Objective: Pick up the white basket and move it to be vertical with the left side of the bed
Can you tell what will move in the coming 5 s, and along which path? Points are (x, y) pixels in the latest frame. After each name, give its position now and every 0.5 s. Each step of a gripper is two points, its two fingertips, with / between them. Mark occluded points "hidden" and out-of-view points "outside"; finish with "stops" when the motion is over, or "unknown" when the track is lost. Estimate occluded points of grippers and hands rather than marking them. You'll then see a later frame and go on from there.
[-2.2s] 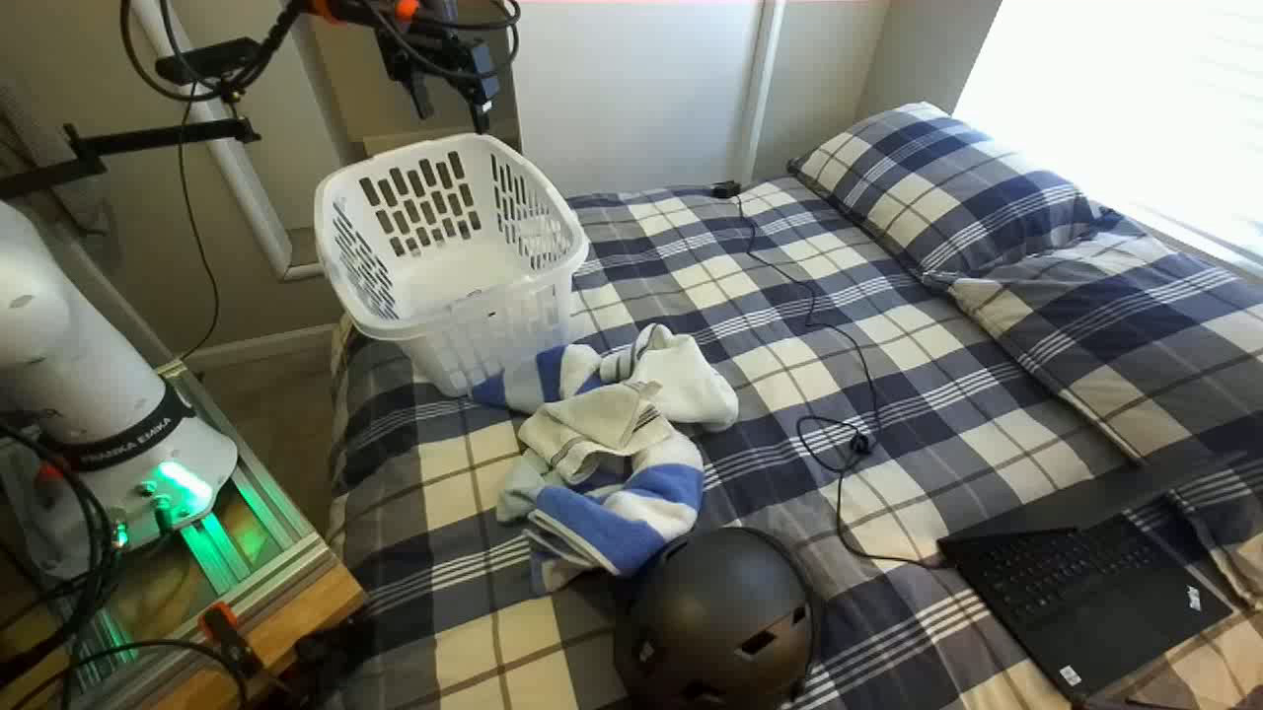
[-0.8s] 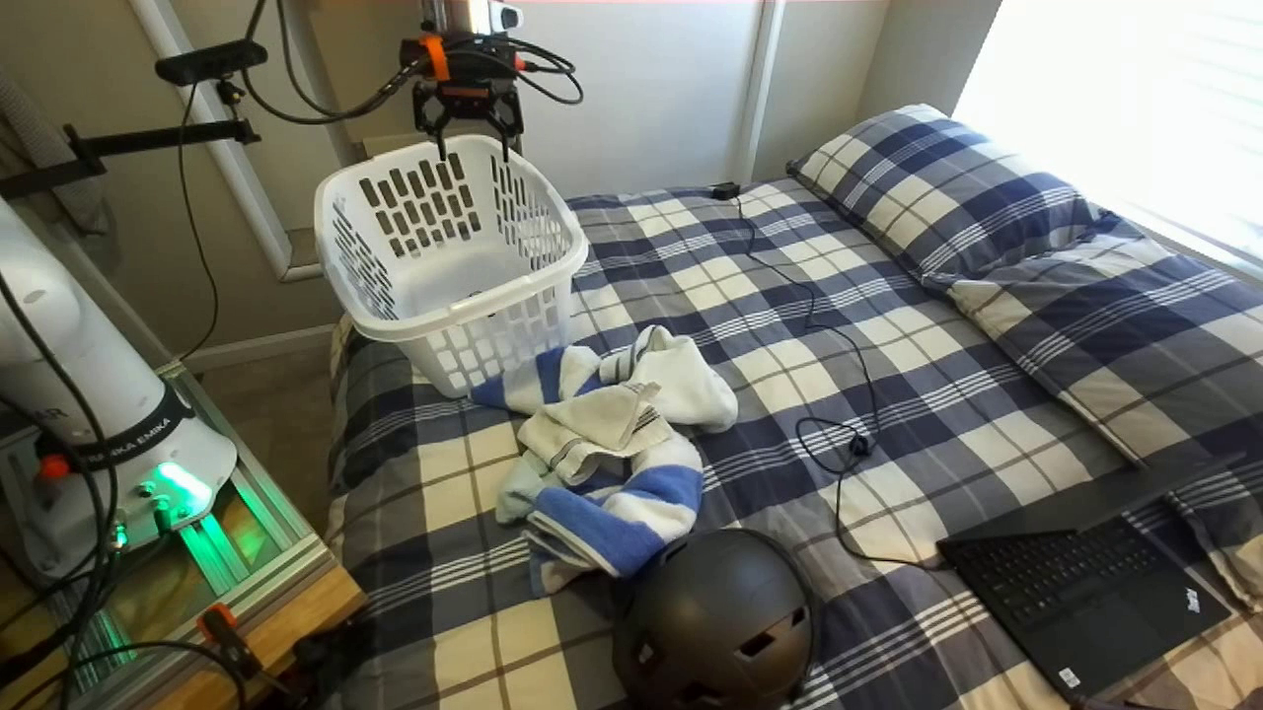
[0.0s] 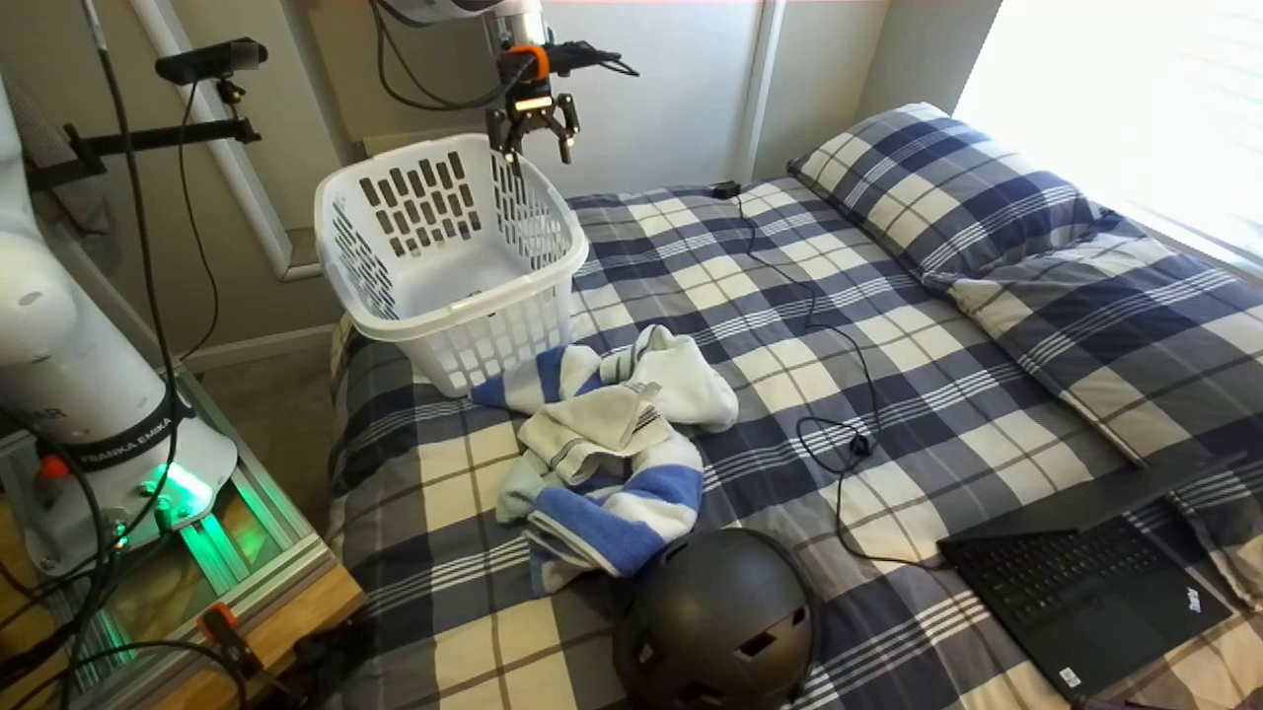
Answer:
white laundry basket: (452, 260) (452, 260) (452, 260) (452, 260) (451, 260) (448, 260) (443, 258) (453, 250) (472, 239) (478, 238) (501, 233)
gripper: (567, 163)/(521, 175) (571, 162)/(526, 175) (563, 157)/(521, 172) (553, 157)/(514, 174) (558, 174)/(522, 192) (545, 181)/(527, 190) (536, 181)/(524, 185) (555, 181)/(542, 183) (593, 189)/(578, 188) (597, 195)/(582, 193) (610, 197)/(595, 194)

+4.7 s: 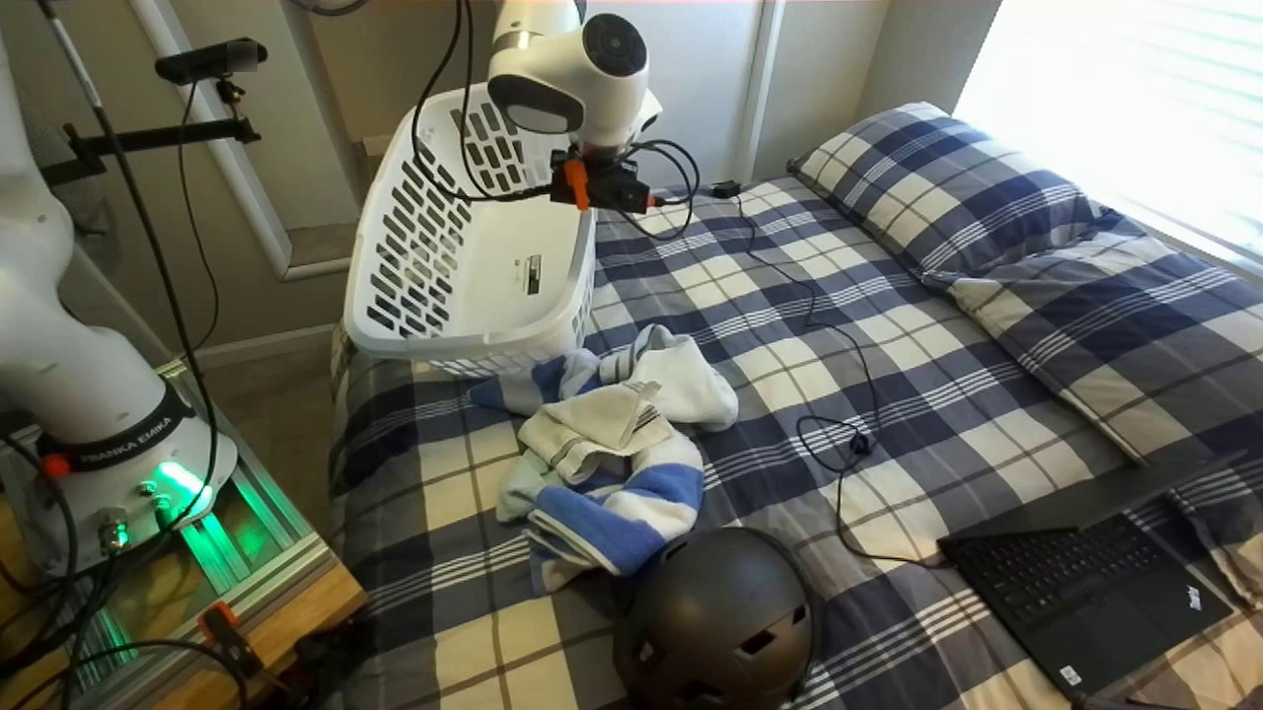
white laundry basket: (478, 239) (512, 231) (547, 223) (575, 218) (578, 224) (577, 222) (588, 213) (604, 204) (594, 207) (569, 217) (544, 227)
gripper: (598, 196)/(583, 194) (621, 201)/(607, 196) (650, 203)/(639, 194) (658, 214)/(651, 202) (658, 224)/(651, 213) (657, 231)/(649, 221) (655, 222)/(649, 212) (652, 224)/(648, 213) (636, 220)/(632, 210) (607, 224)/(604, 214) (579, 228)/(574, 218)

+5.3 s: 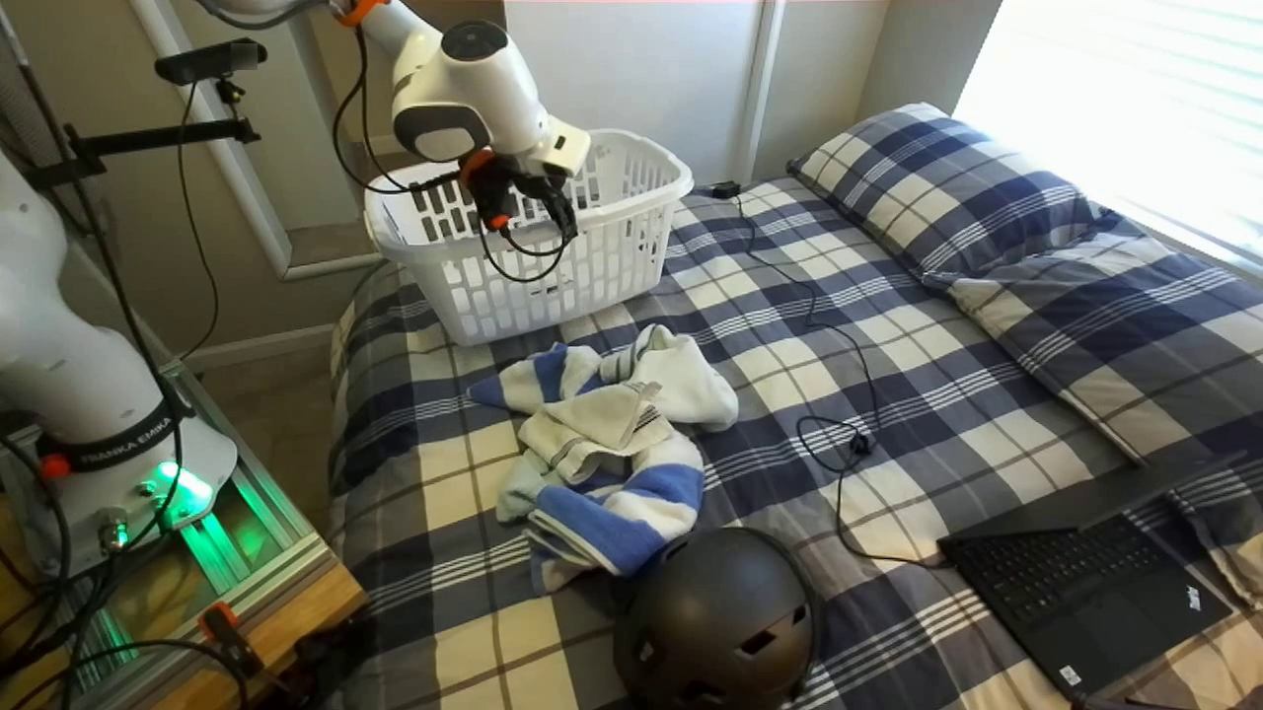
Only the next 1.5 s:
gripper: (572, 237)/(567, 227) (579, 253)/(570, 235) (551, 239)/(528, 203) (501, 241)/(479, 214)

